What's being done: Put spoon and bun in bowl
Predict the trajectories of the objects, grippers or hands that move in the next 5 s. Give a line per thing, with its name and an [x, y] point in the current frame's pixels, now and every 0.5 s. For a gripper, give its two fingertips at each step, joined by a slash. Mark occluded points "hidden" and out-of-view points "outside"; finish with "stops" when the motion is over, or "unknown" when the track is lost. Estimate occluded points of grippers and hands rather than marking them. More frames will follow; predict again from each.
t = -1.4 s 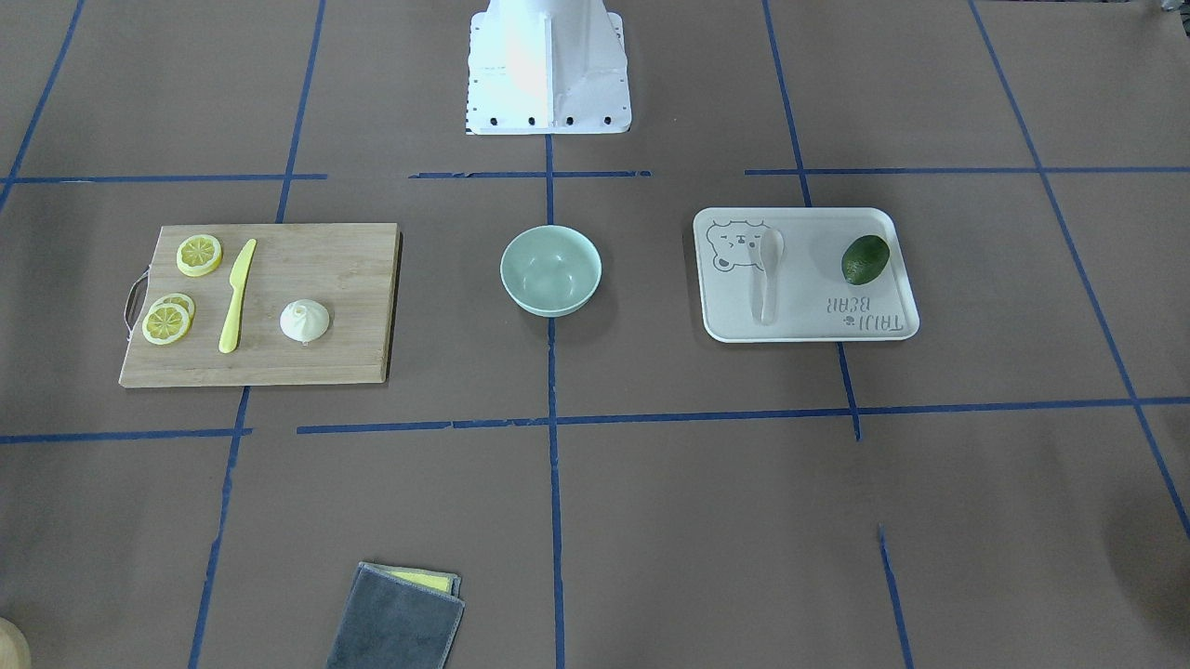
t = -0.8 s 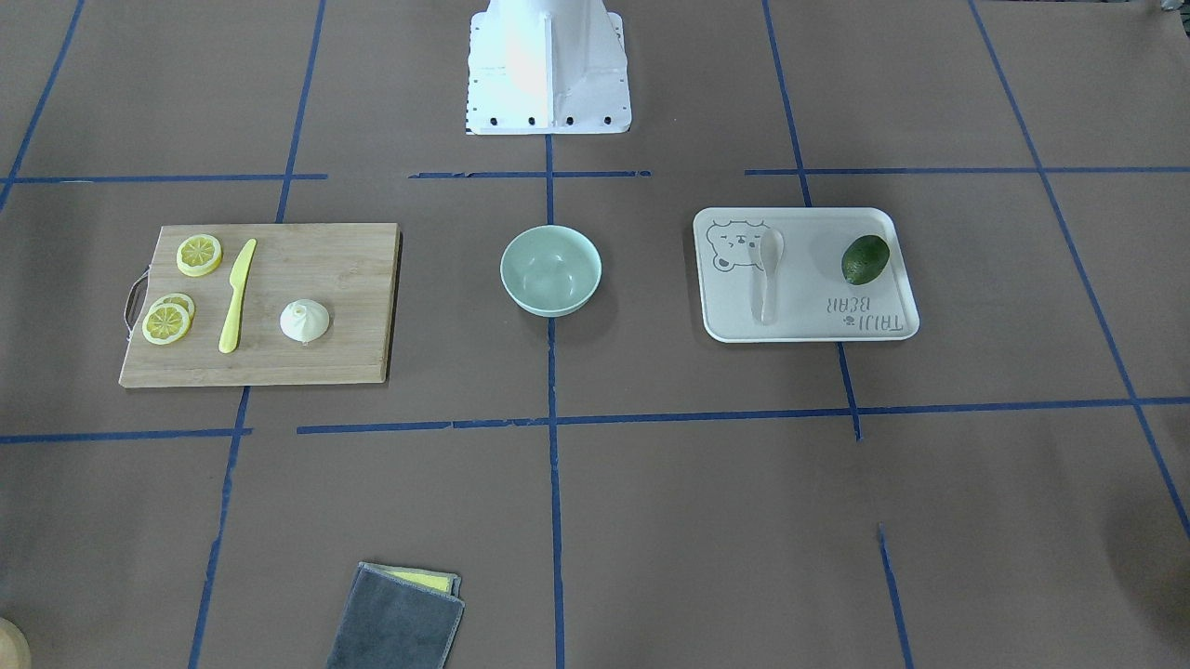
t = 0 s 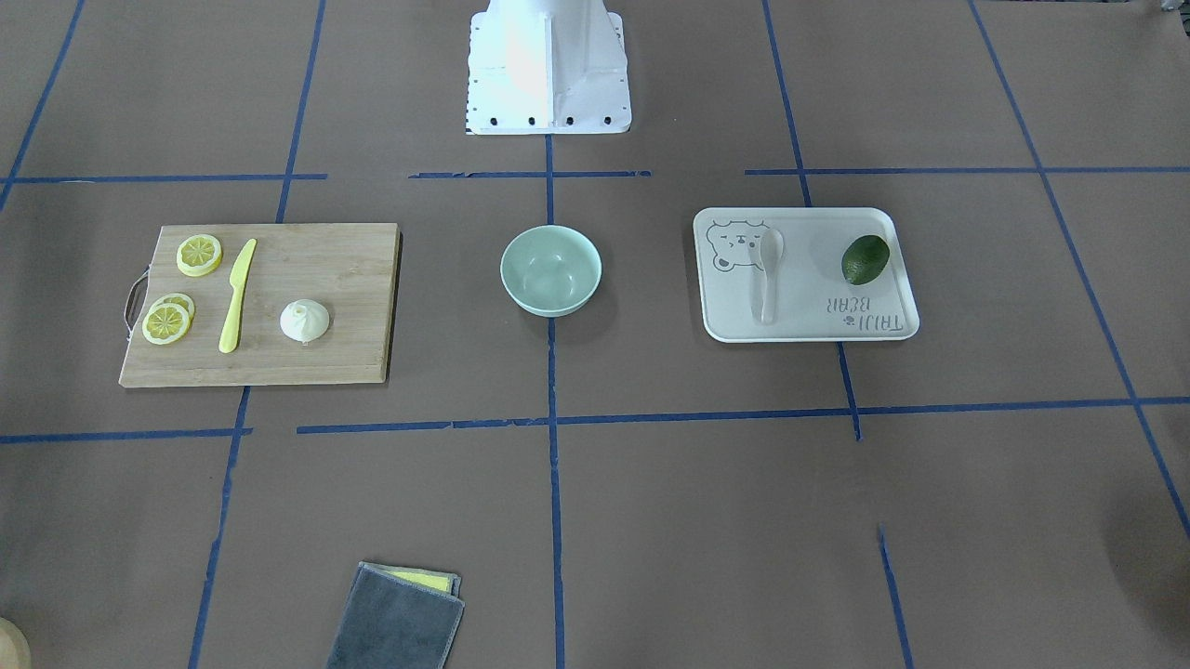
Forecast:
white spoon: [768, 271] [768, 271] [768, 271] [768, 271] [768, 271] [768, 271] [746, 271] [674, 271] [603, 271] [563, 275] [553, 283]
robot's left gripper: outside [1098, 311]/[1025, 286] [879, 296]/[818, 272] [817, 295]/[761, 277] [799, 296]/[748, 280] [790, 296]/[747, 282] [776, 294]/[759, 288] [730, 290]/[720, 286] [610, 278]/[598, 275] [559, 293]/[547, 291] [572, 293]/[535, 285]

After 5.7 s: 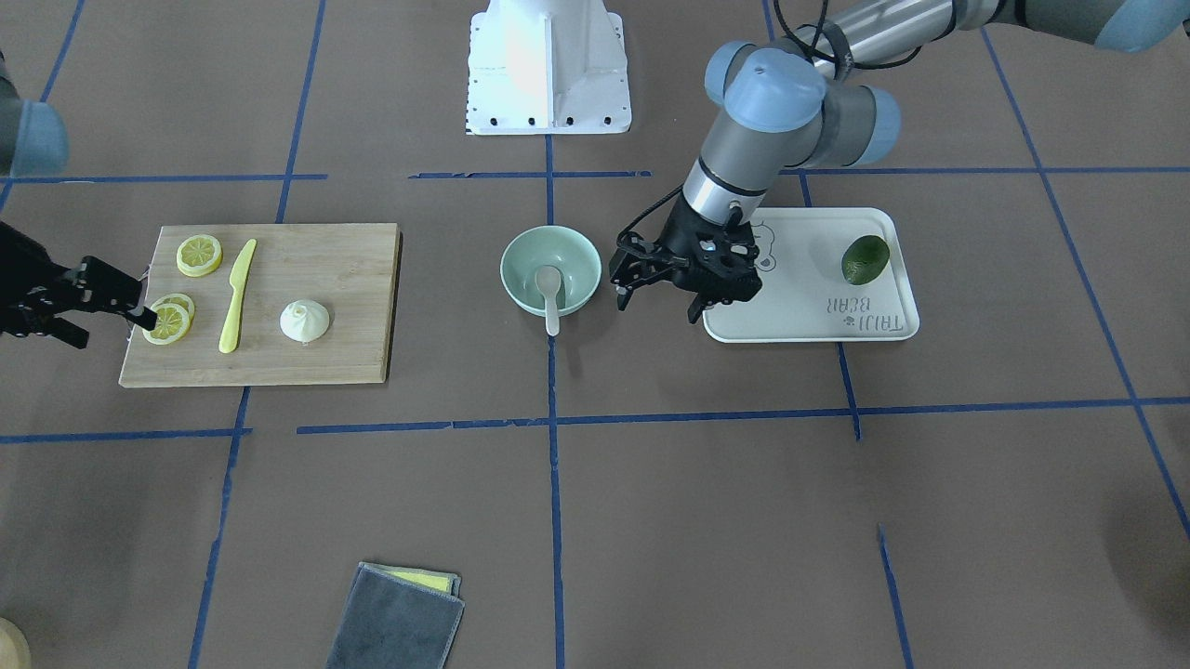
white bun: [305, 320] [305, 320] [305, 320] [305, 320] [304, 321] [303, 323] [321, 323] [373, 308] [450, 278] [526, 247] [548, 249]
robot's left gripper: [687, 320]/[622, 308] [801, 310]/[734, 295] [811, 307]/[745, 294] [810, 305]/[744, 294] [809, 306]/[743, 294] [808, 306]/[742, 295] [807, 305]/[742, 294] [820, 291]/[754, 278] [828, 286]/[762, 274] stops
robot's right gripper: [151, 323]/[86, 341] [293, 312]/[230, 325] [324, 305]/[263, 313] [338, 302]/[280, 310] [335, 311]/[279, 318] [324, 321]/[281, 326] [323, 326]/[302, 328] [408, 309]/[382, 311] [524, 257]/[498, 258] [560, 243]/[529, 245] [571, 239]/[521, 242]

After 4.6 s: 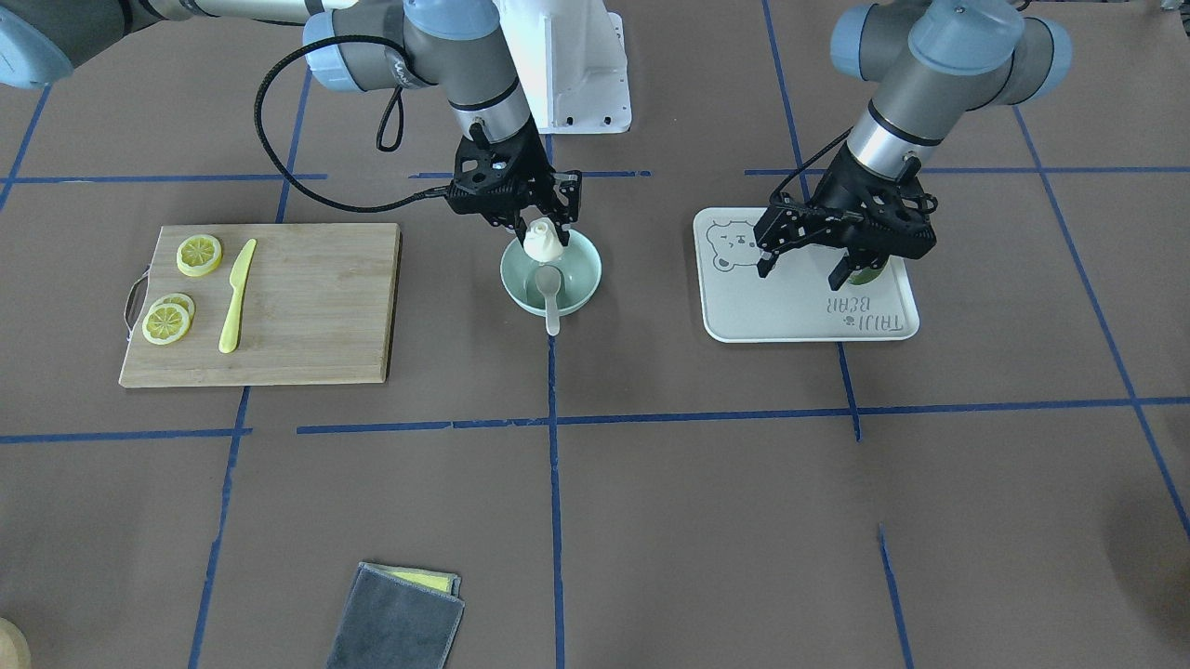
white bun: [543, 240] [550, 252] [557, 263] [563, 275] stops
robot's left gripper: [829, 287]/[763, 275] [829, 288]/[764, 276] [852, 287]/[787, 275] [946, 289]/[876, 275] [1117, 277]/[1035, 258] outside/[1161, 233] outside/[1172, 218] outside/[1172, 223] outside/[1177, 207] outside/[1164, 199] outside/[1165, 201]
robot's right gripper: [562, 243]/[529, 245] [571, 239]/[521, 242] [527, 244]/[472, 246] [347, 250]/[280, 253] [130, 254]/[51, 265] outside outside outside outside stops

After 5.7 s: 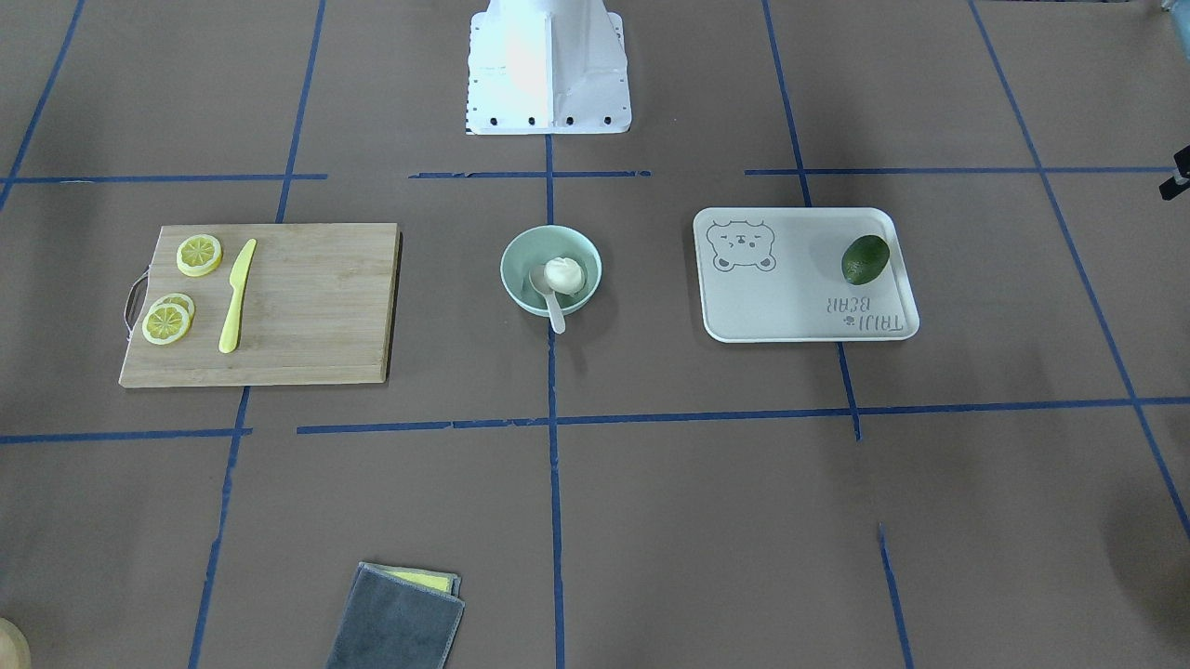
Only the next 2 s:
robot's left gripper: outside/[1165, 194] outside/[1176, 213] outside outside outside

